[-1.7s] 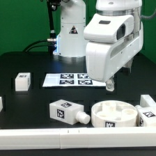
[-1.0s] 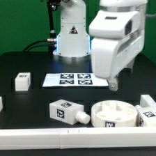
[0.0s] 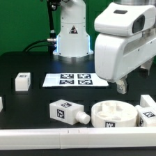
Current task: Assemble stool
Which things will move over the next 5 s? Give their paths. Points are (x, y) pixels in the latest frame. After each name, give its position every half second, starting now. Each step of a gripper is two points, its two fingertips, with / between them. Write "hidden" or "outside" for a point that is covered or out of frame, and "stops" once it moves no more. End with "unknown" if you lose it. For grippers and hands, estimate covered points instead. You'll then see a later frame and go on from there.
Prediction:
white tagged stool leg: (148, 117) (148, 117) (148, 117) (148, 117) (148, 117) (145, 117) (138, 117) (133, 116) (133, 116) (135, 115) (132, 91)
white tagged stool leg: (69, 112) (69, 112) (69, 112) (69, 112) (69, 112) (69, 112) (68, 112) (67, 113) (67, 113) (60, 113) (56, 114)
round white stool seat: (114, 116) (114, 116) (114, 116) (114, 116) (114, 116) (112, 116) (108, 116) (104, 116) (104, 115) (92, 114) (86, 114)
gripper: (125, 91)/(141, 79) (129, 95)/(149, 84) (132, 109)/(155, 98) (133, 117)/outside (136, 127)/outside (132, 128)/outside (122, 130)/(147, 118) (122, 132)/(147, 120) (121, 130)/(146, 119) (127, 127)/(140, 122) (126, 95)/(138, 91)

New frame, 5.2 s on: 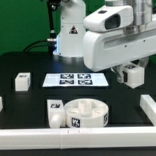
white tagged stool leg: (130, 74) (127, 72) (121, 71) (114, 74) (108, 83) (106, 84) stops
gripper: (125, 82)/(137, 78) (122, 78)/(134, 75) (114, 73)/(125, 71) (104, 82)/(115, 81) (101, 88)/(112, 87) (97, 78)/(118, 75) (100, 72)/(123, 68) (94, 84)/(116, 76) (95, 88)/(116, 79) (92, 112)/(113, 103) (95, 112)/(110, 105)

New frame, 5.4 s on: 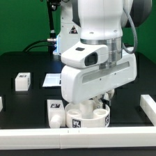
round white stool seat: (88, 115) (111, 116) (122, 118) (130, 120) (129, 119) stops
gripper: (103, 109)/(105, 108) (126, 107)/(126, 106) (135, 109)/(135, 109) (139, 111)/(140, 110) (130, 110)/(141, 101) (121, 90)/(135, 81) (120, 82)/(135, 74) (103, 79)/(123, 74) (102, 76)/(125, 73) (102, 75)/(124, 72) (100, 82)/(123, 79)

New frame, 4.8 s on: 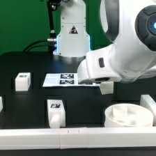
white tagged stool leg: (106, 84) (106, 84) (106, 84) (110, 75) (116, 65) (120, 62) (120, 63) (118, 65) (110, 75) (117, 84) (119, 90)
gripper: (100, 82)/(123, 80) (97, 84)/(119, 84) (96, 85)/(117, 85) (103, 81)/(114, 81) (110, 63)/(122, 62) (116, 62)/(130, 59) (114, 62)/(129, 59) (108, 61)/(125, 57) (101, 74)/(118, 70) (110, 74)/(127, 70) (110, 92)/(127, 88)

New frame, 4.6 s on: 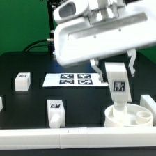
white tagged stool leg: (118, 85) (119, 92) (119, 98) (119, 102) stops
gripper: (109, 77)/(127, 72) (111, 94)/(128, 90) (110, 101)/(126, 98) (110, 100)/(127, 98) (106, 99)/(139, 92) (103, 82)/(137, 73) (104, 84)/(136, 75) (108, 84)/(131, 75) (118, 97)/(123, 84) (121, 107)/(126, 94) (118, 103)/(128, 98)

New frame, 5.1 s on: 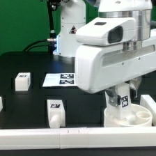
white tagged stool leg: (119, 102) (129, 102) (139, 104) (144, 105) (145, 105) (145, 105) (145, 105) (145, 105) (145, 105) (145, 105) (144, 106)
round white stool seat: (128, 119) (131, 118) (132, 119) (132, 119) (132, 119) (132, 119) (132, 119) (132, 119) (132, 119) (131, 119) (130, 119)
gripper: (117, 104)/(128, 99) (121, 104)/(139, 102) (133, 104)/(150, 105) (133, 102)/(147, 105) (133, 91)/outside (136, 93)/outside (139, 95)/outside (150, 93)/(149, 83) (152, 102)/(138, 91) (146, 102)/(140, 96) (140, 103)/(144, 98)

